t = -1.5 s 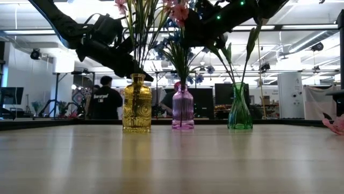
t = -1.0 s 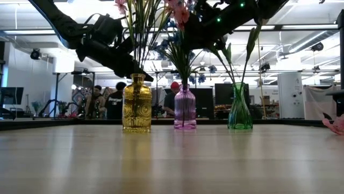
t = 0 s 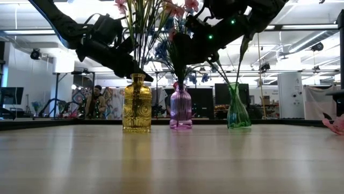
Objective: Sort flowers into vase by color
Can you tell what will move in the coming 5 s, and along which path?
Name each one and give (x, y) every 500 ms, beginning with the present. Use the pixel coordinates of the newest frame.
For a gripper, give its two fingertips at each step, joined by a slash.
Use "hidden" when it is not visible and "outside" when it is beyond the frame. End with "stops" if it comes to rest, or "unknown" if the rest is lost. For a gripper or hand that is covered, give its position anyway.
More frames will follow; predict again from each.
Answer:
robot's left gripper: (151, 80)/(151, 80) (151, 80)/(151, 80) (151, 80)/(151, 80) (151, 81)/(151, 81) (151, 81)/(151, 81) (137, 78)/(138, 79) (127, 71)/(127, 71) (117, 69)/(118, 68) (113, 69)/(113, 68) (103, 65)/(103, 64) (99, 69)/(100, 67)
robot's right gripper: (176, 64)/(177, 64) (178, 57)/(179, 57) (178, 56)/(178, 56) (175, 55)/(181, 56) (179, 47)/(187, 49) (187, 41)/(195, 44) (197, 28)/(204, 35) (218, 34)/(226, 49) (298, 35)/(317, 55) outside outside

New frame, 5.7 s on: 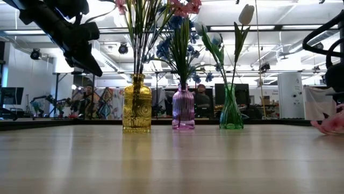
pink flower bunch: (332, 123) (324, 118) (313, 93) (294, 55) (269, 15) hidden (159, 3) (148, 9) (142, 15) (138, 25) (136, 33)
robot's left gripper: (100, 74)/(100, 73) (100, 80)/(100, 79) (100, 82)/(100, 81) (100, 82)/(100, 81) (100, 82)/(100, 81) (106, 77)/(107, 76) (114, 76)/(115, 75) (121, 84)/(122, 83) (125, 88)/(126, 87) (126, 89)/(127, 88) (122, 88)/(123, 87)
robot's right gripper: outside outside outside (342, 70)/(343, 71) outside outside outside outside outside outside (142, 0)/(142, 1)

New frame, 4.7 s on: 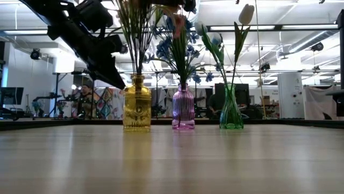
pink flower bunch: (137, 30) (136, 35) (134, 40) (135, 40) (133, 42) (131, 43) (130, 43) (129, 43) stops
robot's left gripper: (122, 88)/(122, 87) (122, 88)/(123, 87) (109, 82)/(109, 81) (106, 55)/(107, 53) (104, 49)/(104, 47) (103, 49)/(104, 46) (102, 51)/(102, 48) stops
robot's right gripper: (142, 1)/(142, 1) (142, 1)/(143, 1) (146, 15)/(146, 15) (145, 18)/(146, 18) (144, 29)/(144, 29) (143, 22)/(143, 23) (141, 20)/(144, 22) (137, 19)/(148, 25) (138, 13)/(143, 15) (140, 16)/(141, 16) (139, 23)/(140, 23)

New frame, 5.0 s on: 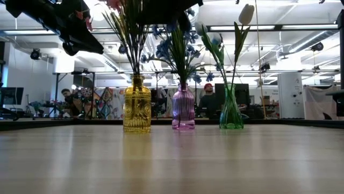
robot's left gripper: (101, 52)/(102, 50) (101, 52)/(102, 49) (101, 52)/(102, 50) (100, 51)/(100, 48) (99, 52)/(99, 49) (98, 52)/(98, 50) (90, 38)/(90, 35) (71, 35)/(70, 32) (54, 7)/(51, 2) (59, 16)/(55, 11) (72, 31)/(71, 27)
robot's right gripper: (139, 23)/(140, 23) (140, 27)/(140, 27) (140, 27)/(140, 27) (136, 20)/(144, 26) (137, 18)/(147, 25) (142, 9)/(152, 18) (149, 2)/(158, 10) outside outside outside/(243, 3) (263, 27)/(259, 35)

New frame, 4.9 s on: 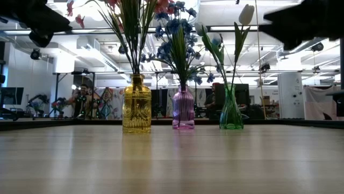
robot's left gripper: (71, 28)/(69, 24) (74, 34)/(73, 30) stops
robot's right gripper: (262, 16)/(258, 26) (260, 43)/(258, 50) (260, 43)/(258, 49) (260, 43)/(258, 50) (260, 43)/(258, 49) (268, 68)/(266, 73) (272, 51)/(269, 55) (265, 56)/(266, 61) (264, 60)/(265, 64) stops

